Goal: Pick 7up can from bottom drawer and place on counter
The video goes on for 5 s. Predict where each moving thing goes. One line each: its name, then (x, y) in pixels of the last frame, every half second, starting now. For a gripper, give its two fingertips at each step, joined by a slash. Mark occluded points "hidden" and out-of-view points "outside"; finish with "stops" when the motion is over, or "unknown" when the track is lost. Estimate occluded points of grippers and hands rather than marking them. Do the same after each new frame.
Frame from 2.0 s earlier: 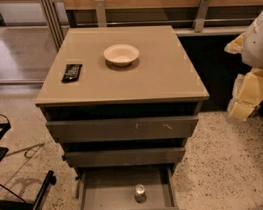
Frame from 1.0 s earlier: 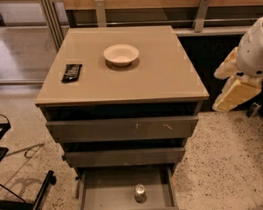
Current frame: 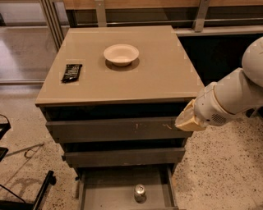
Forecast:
robot gripper: (176, 121)/(176, 126) (178, 127)/(177, 131) (177, 163)/(177, 166) (175, 176)/(175, 180) (173, 182)/(173, 186) (170, 189)/(170, 193) (164, 190)/(164, 194) (167, 191)/(167, 196) (168, 192)/(168, 196) (162, 188)/(161, 201) (156, 182)/(153, 207)

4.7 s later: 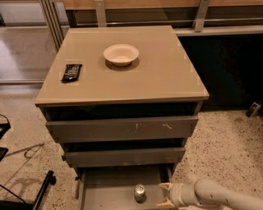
robot gripper: (159, 185)/(157, 205) (154, 180)/(151, 208) (151, 179)/(148, 208) (150, 179)/(147, 208) (149, 179)/(145, 208) (146, 177)/(141, 205) (144, 176)/(138, 203) (141, 178)/(137, 203) (138, 183)/(136, 200) (138, 184)/(135, 200) (137, 185)/(135, 201)

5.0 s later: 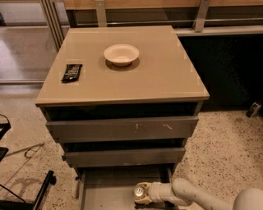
silver-green 7up can: (139, 195) (139, 193) (138, 188) (131, 188) (129, 188) (129, 185) (127, 179) (119, 174) (119, 167) (124, 153) (136, 129)
robot gripper: (137, 185)/(135, 201) (136, 183)/(135, 200) (135, 177)/(134, 195) (127, 176)/(126, 198) (125, 176)/(123, 197) (125, 172)/(122, 195) (122, 165)/(119, 189) (114, 158)/(109, 186) (113, 152)/(108, 179) (119, 138)/(114, 163) (131, 113)/(126, 135)

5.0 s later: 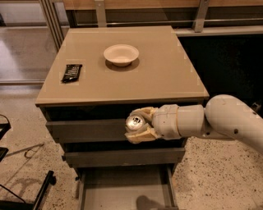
silver-green 7up can: (136, 129) (134, 126) (133, 119) (132, 109) (131, 100) (129, 91) (127, 85) (126, 80) (124, 75) stops
robot gripper: (131, 113)/(126, 135) (131, 110)/(125, 132) (130, 102)/(123, 123) (129, 91)/(122, 112) (128, 81)/(120, 100) (126, 73)/(117, 90) (124, 68)/(116, 83) (122, 64)/(115, 78) (121, 60)/(114, 73) stops

